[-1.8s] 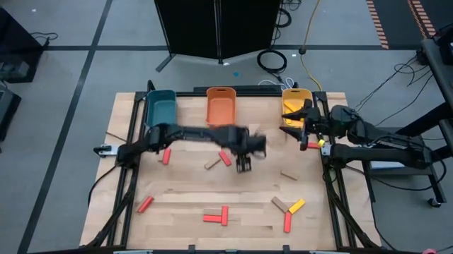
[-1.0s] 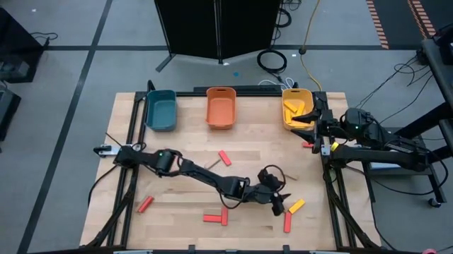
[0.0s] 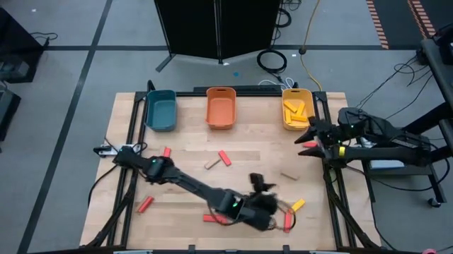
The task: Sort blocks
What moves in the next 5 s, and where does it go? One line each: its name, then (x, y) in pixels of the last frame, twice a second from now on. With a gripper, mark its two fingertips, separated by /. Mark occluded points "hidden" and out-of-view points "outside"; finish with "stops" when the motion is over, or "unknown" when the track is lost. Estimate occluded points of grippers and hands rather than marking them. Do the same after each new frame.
yellow block: (297, 206) (297, 206) (297, 206) hidden hidden hidden hidden hidden hidden hidden (268, 165)
robot's left gripper: (275, 183)/(277, 191) (220, 150)/(223, 156) (219, 148)/(221, 157) (243, 153)/(244, 162) (243, 144)/(245, 153) (243, 145)/(245, 154) (243, 145)/(244, 154) (243, 145)/(244, 153) (245, 150)/(246, 159) (254, 155)/(253, 165) (266, 159)/(265, 169)
robot's right gripper: (298, 154)/(294, 144) (298, 184)/(292, 175) (303, 206)/(299, 196) (306, 212)/(302, 202) (304, 212)/(301, 202) (300, 210)/(296, 200) (303, 212)/(298, 201) (303, 210)/(300, 204) (310, 205)/(308, 200) (285, 182)/(285, 177) (271, 169)/(272, 163)

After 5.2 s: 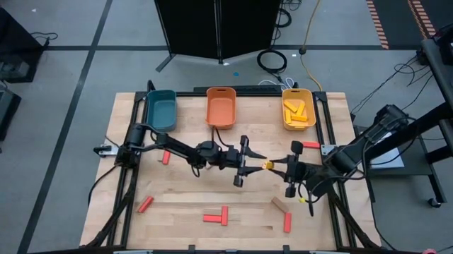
yellow block: (268, 165) (264, 163) (263, 164) (264, 145) (287, 113) (293, 113) (294, 122) stops
robot's left gripper: (266, 159)/(265, 168) (266, 159)/(265, 172) (266, 162)/(265, 169) (266, 148)/(267, 154) (289, 104)/(291, 106) (293, 103)/(295, 104) (288, 100)/(293, 103) (284, 78)/(281, 83) (270, 87)/(267, 90) (265, 80)/(265, 80) (222, 99)/(222, 99)
robot's right gripper: (270, 168)/(270, 162) (266, 165)/(267, 159) (265, 166)/(266, 161) (274, 164)/(275, 155) (296, 152)/(298, 144) (295, 149)/(297, 141) (289, 141)/(293, 133) (293, 159)/(295, 151) (285, 166)/(287, 158) (281, 166)/(282, 158) (272, 170)/(273, 162)

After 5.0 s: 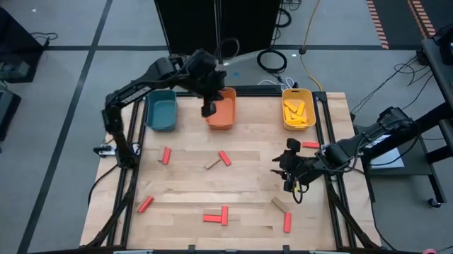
robot's left gripper: (222, 99)/(222, 99) (193, 129)/(193, 129) (196, 141)/(196, 141) (200, 142)/(201, 149) (200, 131)/(202, 138) (201, 124)/(202, 132) (201, 113)/(204, 121) (198, 106)/(201, 114) (205, 113)/(206, 121) (223, 127)/(221, 134) (234, 134)/(232, 142)
robot's right gripper: (272, 170)/(273, 162) (286, 165)/(289, 158) (288, 174)/(292, 167) (288, 178)/(292, 172) (288, 179)/(291, 173) (288, 179)/(291, 172) (292, 178)/(295, 171) (293, 179)/(295, 172) (288, 179)/(289, 175) (257, 156)/(258, 152) (247, 141)/(248, 136)

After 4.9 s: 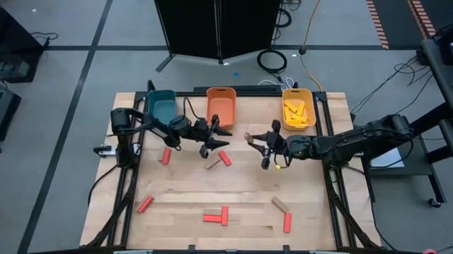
brown wooden block: (248, 138) (241, 137) (240, 136) (239, 132) (238, 127) (237, 121) (206, 101) hidden hidden hidden hidden
robot's left gripper: (232, 136)/(230, 143) (240, 133)/(238, 141) (241, 133)/(239, 141) (241, 130)/(239, 139) (241, 129)/(239, 137) (239, 123)/(238, 127) (207, 99)/(208, 102) (163, 109)/(167, 111) (158, 116)/(162, 118) (156, 109)/(164, 114) (198, 129)/(201, 138)
robot's right gripper: (248, 142)/(250, 137) (240, 142)/(241, 137) (239, 138)/(241, 134) (239, 138)/(240, 134) (238, 137)/(240, 133) (239, 135)/(242, 128) (241, 133)/(247, 121) (241, 123)/(247, 112) (241, 119)/(247, 108) stops

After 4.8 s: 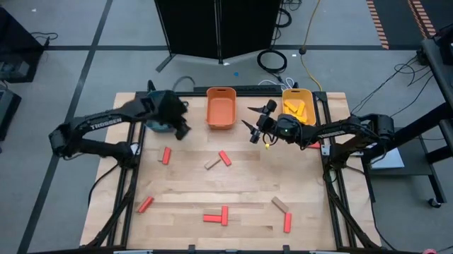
brown wooden block: (212, 163) (212, 163) (212, 163) hidden hidden hidden hidden hidden hidden hidden (166, 110)
robot's left gripper: (186, 122)/(190, 129) (207, 146)/(210, 155) (212, 155)/(216, 164) (211, 158)/(214, 167) (211, 157)/(213, 162) (208, 149)/(210, 153) (172, 116)/(175, 118) (157, 110)/(160, 112) (156, 110)/(163, 113) (170, 119)/(178, 124) (161, 141)/(169, 148)

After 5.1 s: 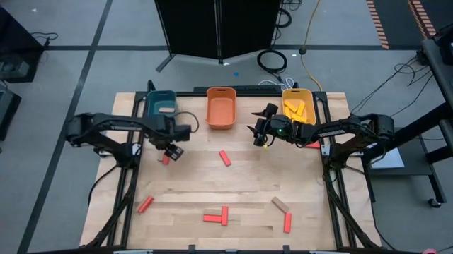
robot's left gripper: (160, 145)/(167, 152) (157, 150)/(164, 157) (158, 150)/(165, 157) (162, 151)/(169, 158) (161, 147)/(168, 154) (156, 147)/(164, 153) (157, 149)/(165, 155) (159, 150)/(165, 155) (161, 151)/(165, 154) (171, 140)/(174, 143) (168, 112)/(172, 114)

